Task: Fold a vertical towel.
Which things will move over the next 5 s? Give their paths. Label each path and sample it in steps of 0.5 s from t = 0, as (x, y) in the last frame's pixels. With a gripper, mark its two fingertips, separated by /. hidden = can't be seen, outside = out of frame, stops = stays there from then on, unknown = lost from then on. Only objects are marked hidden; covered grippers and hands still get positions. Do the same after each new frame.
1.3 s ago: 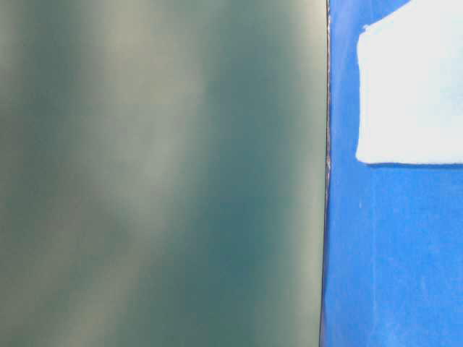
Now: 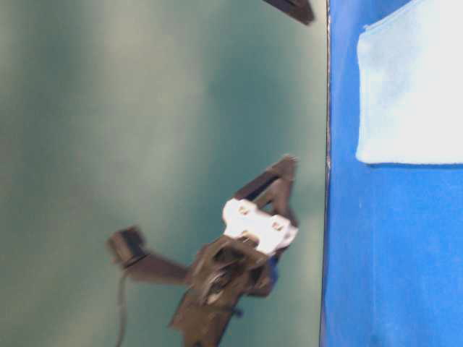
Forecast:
light blue towel: (423, 85) (423, 85) (422, 85) (415, 89) (404, 93) (390, 99) (376, 99) (394, 95) (413, 93) (429, 91) (433, 91)
left gripper: (287, 156)/(295, 159) (358, 143)/(366, 148) (363, 146)/(370, 149) (350, 151)/(356, 154) (330, 156)/(336, 159) (294, 159)/(300, 162) (270, 163)/(278, 166) (310, 170)/(319, 174) (370, 164)/(380, 170) (430, 154)/(441, 161) (444, 154)/(461, 168)
right gripper: (307, 24)/(313, 20) (363, 44)/(370, 39) (365, 41)/(371, 36) (347, 45)/(353, 40) (323, 50)/(329, 46) (301, 49)/(306, 45) (273, 32)/(280, 27) (319, 16)/(327, 11) outside outside outside

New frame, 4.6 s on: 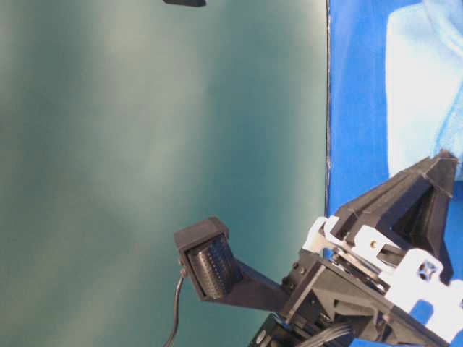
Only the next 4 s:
left gripper: (444, 151)/(456, 159) (440, 156)/(460, 171) (342, 177)/(377, 187) (124, 231)/(137, 236) outside outside outside outside outside

